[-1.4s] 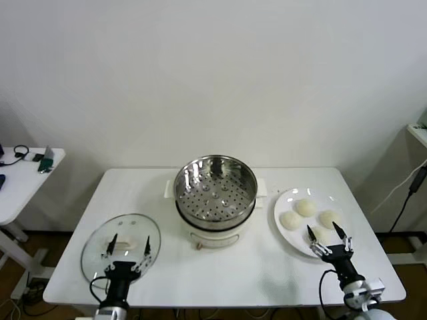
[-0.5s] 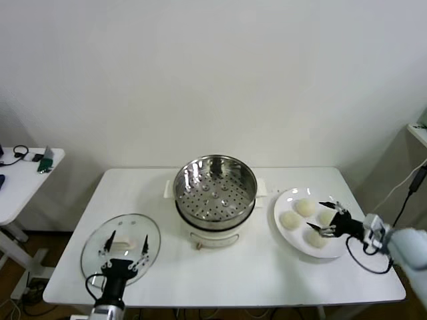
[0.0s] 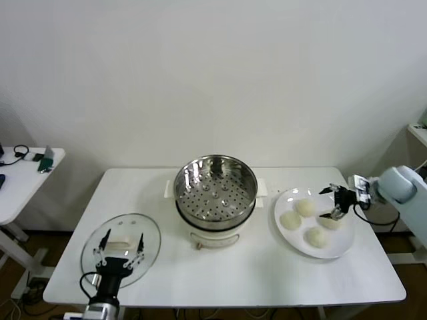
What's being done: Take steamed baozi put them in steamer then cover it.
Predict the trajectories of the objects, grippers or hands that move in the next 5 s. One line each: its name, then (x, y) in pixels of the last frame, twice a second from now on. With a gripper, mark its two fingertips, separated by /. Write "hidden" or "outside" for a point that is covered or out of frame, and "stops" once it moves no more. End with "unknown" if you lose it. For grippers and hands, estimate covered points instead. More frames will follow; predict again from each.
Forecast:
white baozi: (306, 207) (306, 207) (306, 207) (306, 207) (306, 207) (306, 199) (286, 164) (250, 152) (222, 167) (216, 176) (217, 177)
robot's left gripper: (109, 230)/(141, 234) (99, 228)/(131, 230) (98, 229)/(130, 232) (97, 229)/(130, 232) (96, 230)/(128, 233) (95, 232)/(128, 235) (93, 234)/(126, 236) stops
robot's right gripper: (320, 193)/(321, 216) (316, 192)/(321, 213) (308, 199)/(314, 219) (303, 200)/(309, 219) (305, 201)/(310, 217) (303, 187)/(308, 204) (275, 153)/(287, 169) (233, 147)/(252, 158) (207, 169)/(227, 174) (207, 176)/(227, 180) (207, 174)/(230, 179)

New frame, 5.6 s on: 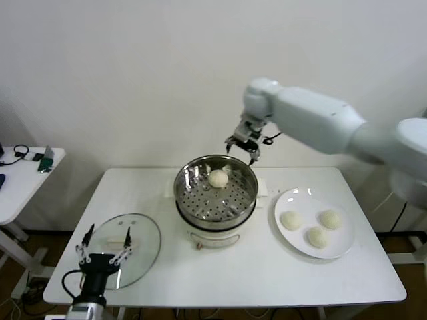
white baozi: (290, 220) (290, 220) (290, 220) (290, 220) (290, 218) (289, 216) (286, 188) (264, 155) (227, 154) (201, 180) (198, 193)
robot's left gripper: (93, 225)/(127, 228) (94, 225)/(128, 228) (91, 230)/(126, 233) (92, 234)/(126, 236) (92, 236)/(126, 238) (92, 236)/(127, 238) (95, 233)/(130, 235) (101, 229)/(136, 231) (101, 228)/(136, 231) (100, 231)/(135, 234) (101, 232)/(135, 235)
robot's right gripper: (235, 151)/(254, 167) (283, 164)/(292, 186) (297, 197)/(303, 218) (291, 210)/(295, 231) (289, 212)/(294, 232) (288, 211)/(291, 228) (288, 179)/(290, 195) (264, 142)/(266, 159) (221, 152)/(224, 170) (201, 178)/(204, 196) (196, 188)/(199, 206)

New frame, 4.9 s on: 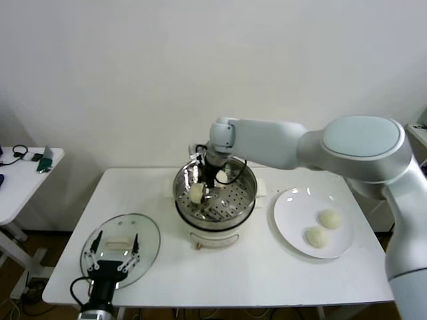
white baozi: (318, 237) (318, 237) (318, 237) (318, 237) (318, 237) (318, 237) (318, 236) (317, 234) (312, 218) (291, 196) (260, 199)
robot's left gripper: (101, 232)/(135, 234) (101, 233)/(135, 235) (101, 233)/(135, 235) (99, 230)/(134, 233) (98, 234)/(132, 237) (99, 239)/(133, 242) (99, 240)/(133, 243) (99, 241)/(133, 243) (101, 240)/(134, 243) stops
robot's right gripper: (197, 187)/(200, 205) (197, 186)/(201, 207) (218, 171)/(223, 192) (269, 171)/(277, 193) (313, 204)/(322, 227) (317, 224)/(326, 247) (313, 227)/(322, 250) (312, 229)/(320, 248) (306, 215)/(317, 233) (276, 172)/(295, 185) (236, 174)/(259, 180)

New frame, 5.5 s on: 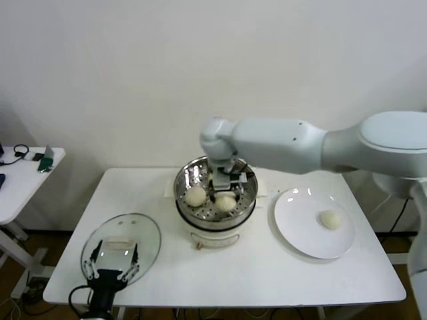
white baozi: (225, 202) (221, 209) stops
white baozi: (330, 219) (330, 219) (330, 219) (330, 219) (330, 219) (330, 219) (330, 219) (329, 216) (322, 204) (316, 192) (288, 163)
robot's left gripper: (101, 241)/(135, 244) (102, 243)/(135, 246) (102, 243)/(135, 246) (103, 241)/(137, 245) (104, 240)/(137, 243) (103, 242)/(136, 246) (104, 243)/(137, 247) (104, 243)/(137, 247) (103, 243)/(136, 247) (106, 242)/(139, 246) (115, 239)/(148, 244)
robot's right gripper: (214, 203)/(236, 204) (209, 215)/(233, 213) (208, 208)/(235, 207) (232, 176)/(256, 187) (292, 176)/(305, 197) (325, 199)/(334, 221) (329, 207)/(336, 229) (329, 211)/(336, 232) (328, 213)/(334, 231) (323, 198)/(327, 215) (289, 157)/(290, 175)

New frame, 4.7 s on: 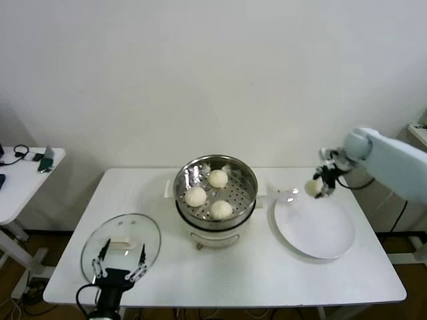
white baozi: (314, 188) (274, 163) (244, 169) (236, 182) (238, 188) stops
robot's left gripper: (108, 241)/(141, 245) (117, 239)/(150, 245) (119, 239)/(151, 246) (118, 239)/(150, 246) (119, 239)/(151, 246) (118, 238)/(150, 245) (116, 235)/(148, 242) (111, 223)/(143, 231) (101, 214)/(130, 226) (108, 220)/(121, 238) (118, 231)/(123, 249)
robot's right gripper: (314, 184)/(317, 201) (274, 151)/(276, 168) (240, 163)/(242, 181) (238, 179)/(240, 197) (239, 180)/(241, 201) (241, 170)/(244, 191) (252, 145)/(249, 168) (276, 140)/(263, 159) (300, 153)/(280, 166) (322, 188)/(300, 194) (332, 204)/(308, 207)

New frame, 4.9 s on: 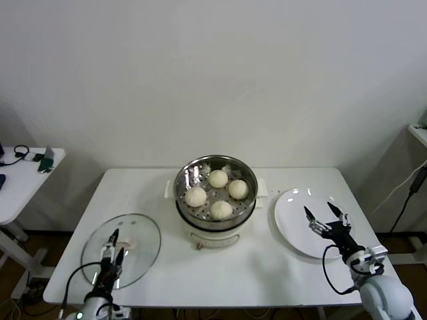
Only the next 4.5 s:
round glass lid: (121, 251) (121, 251) (121, 251) (120, 251) (118, 250) (112, 241) (108, 217) (127, 198) (170, 185) (202, 185)
robot's left gripper: (117, 229)/(123, 247) (117, 231)/(121, 248) (117, 223)/(121, 239) (118, 221)/(122, 234) (120, 226)/(122, 230) (114, 220)/(115, 222) (99, 195)/(100, 196) (116, 172)/(117, 173) (163, 159)/(164, 161) (204, 154)/(204, 156)
robot's right gripper: (331, 203)/(307, 207) (335, 206)/(310, 209) (344, 209)/(319, 211) (347, 211)/(321, 213) (345, 210)/(319, 213) (344, 208)/(319, 211) (339, 203)/(314, 206) (328, 200)/(304, 204) (329, 201)/(306, 205) (333, 205)/(310, 208)

